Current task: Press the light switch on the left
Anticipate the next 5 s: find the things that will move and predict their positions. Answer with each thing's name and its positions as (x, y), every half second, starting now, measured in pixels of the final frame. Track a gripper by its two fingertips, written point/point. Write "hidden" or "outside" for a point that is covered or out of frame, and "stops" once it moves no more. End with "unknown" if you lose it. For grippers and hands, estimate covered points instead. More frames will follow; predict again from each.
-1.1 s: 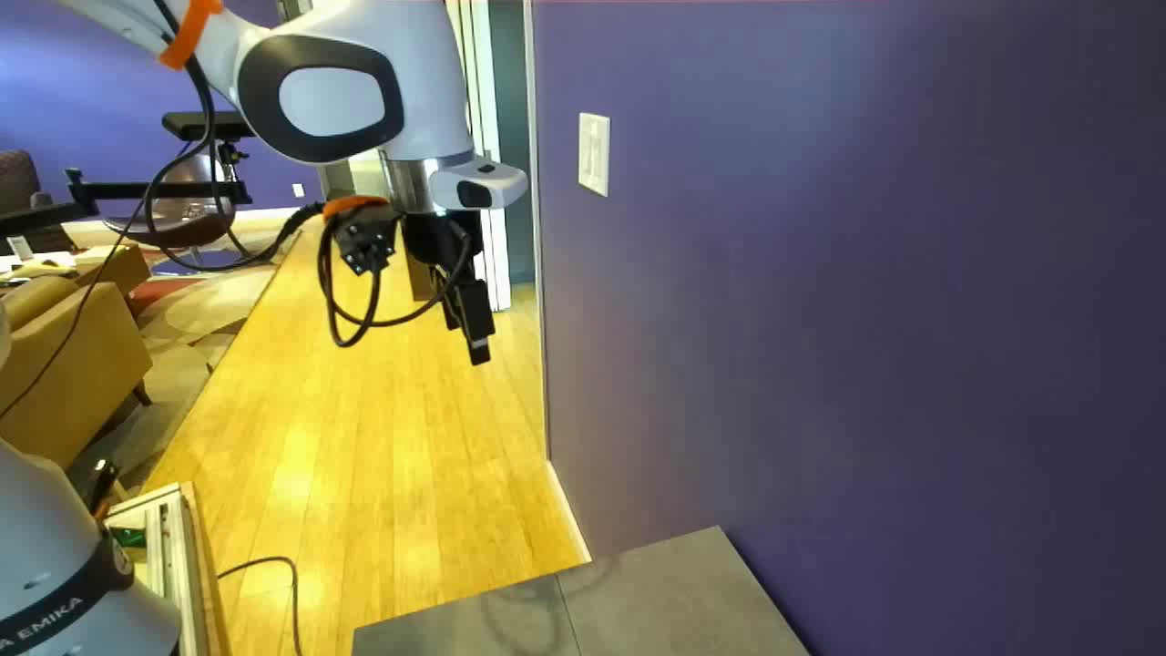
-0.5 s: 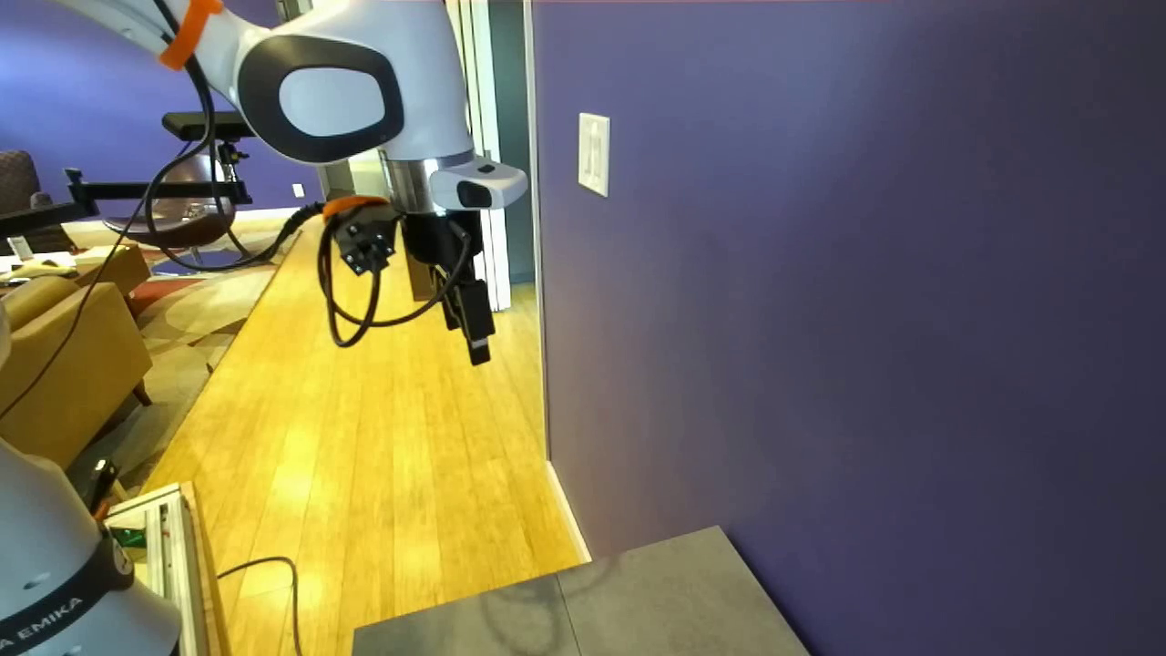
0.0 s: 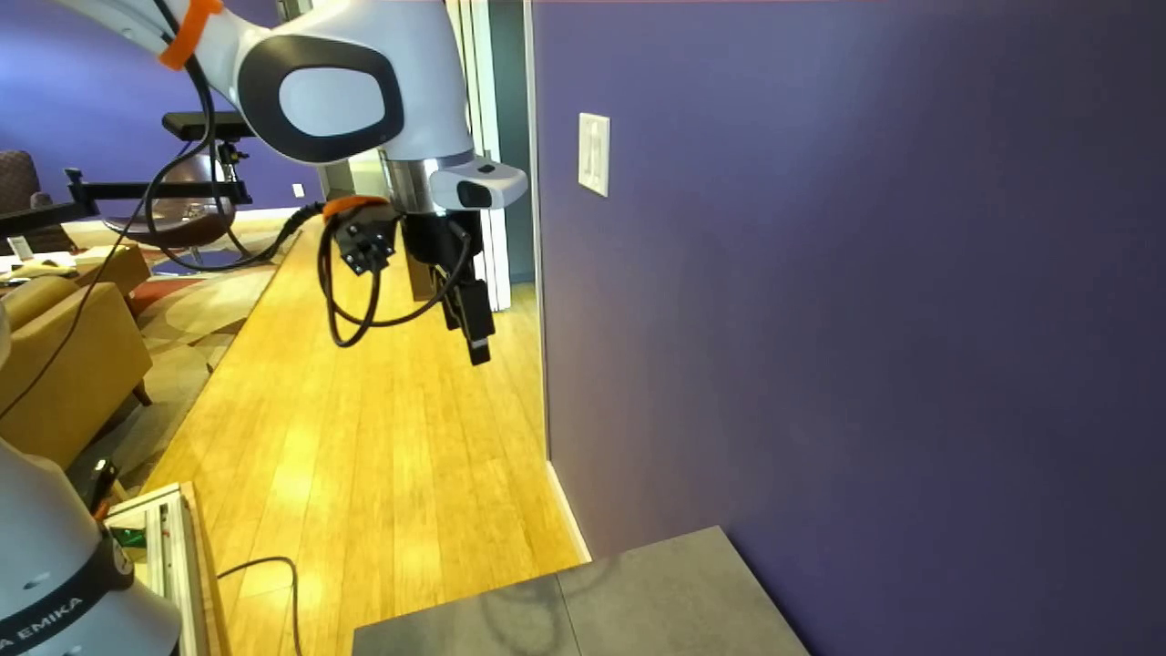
gripper: (482, 360)/(459, 329) (482, 360)/(459, 329) (480, 310)/(461, 280) (486, 235)/(474, 197) (502, 217)/(498, 175) (507, 214)/(504, 170) (534, 186)/(538, 148) (556, 167)/(558, 154) (569, 158)/(569, 158) (576, 161)/(576, 161) (582, 159)/(582, 159)

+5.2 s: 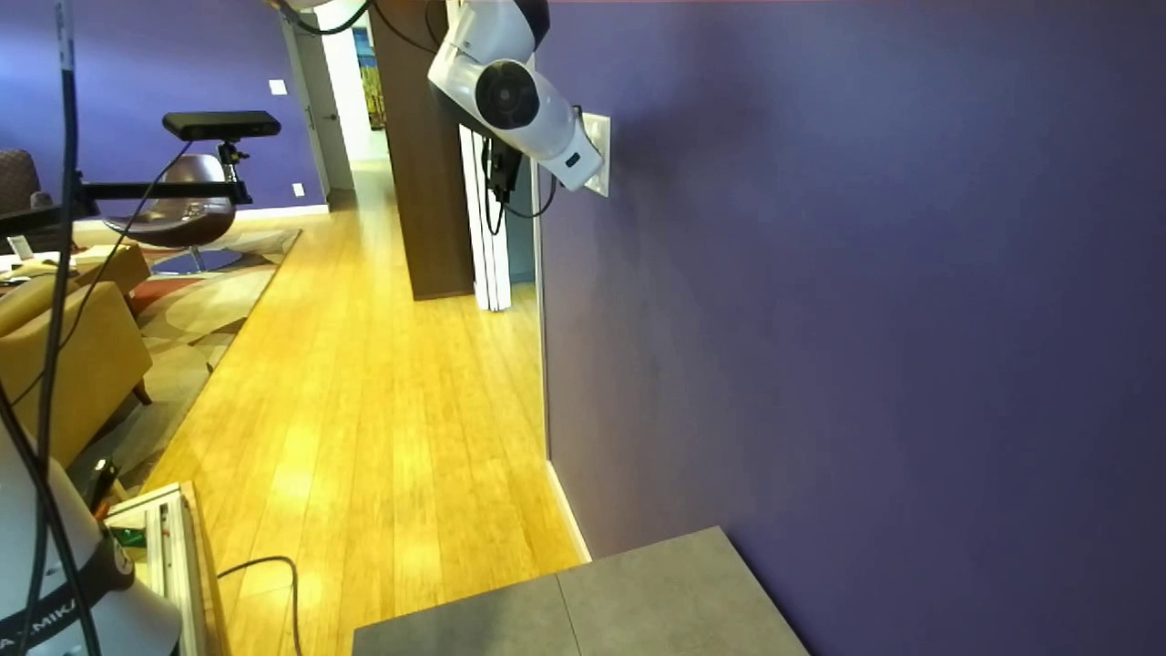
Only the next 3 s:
gripper: (582, 159)/(582, 158) (582, 155)/(582, 155) (582, 152)/(582, 152) (557, 199)/(557, 194) (530, 259)/(528, 232) (514, 245)/(500, 214) (436, 135)/(411, 115)

